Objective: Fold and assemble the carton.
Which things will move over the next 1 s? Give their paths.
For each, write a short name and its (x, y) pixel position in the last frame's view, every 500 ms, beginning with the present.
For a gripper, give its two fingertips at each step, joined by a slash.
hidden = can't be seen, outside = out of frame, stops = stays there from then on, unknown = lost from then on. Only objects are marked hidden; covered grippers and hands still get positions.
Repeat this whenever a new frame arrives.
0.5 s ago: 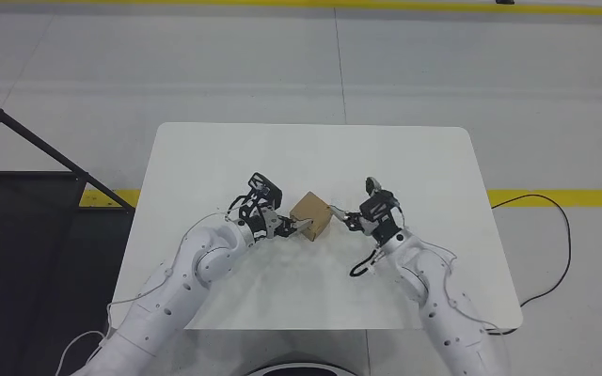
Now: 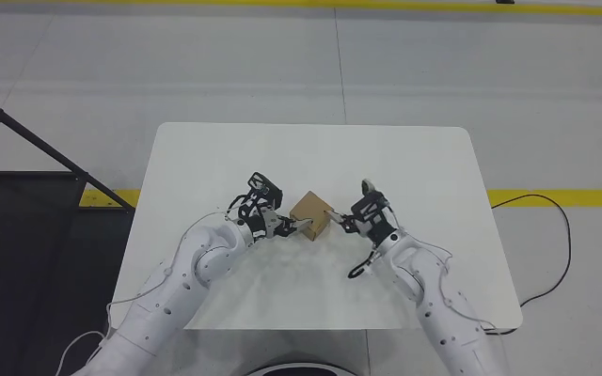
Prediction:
robot's left gripper: (279, 193)/(313, 224) (276, 185)/(310, 219) (258, 180)/(284, 216)
robot's right gripper: (324, 213)/(365, 182) (343, 200)/(389, 168) (383, 192)/(423, 162)

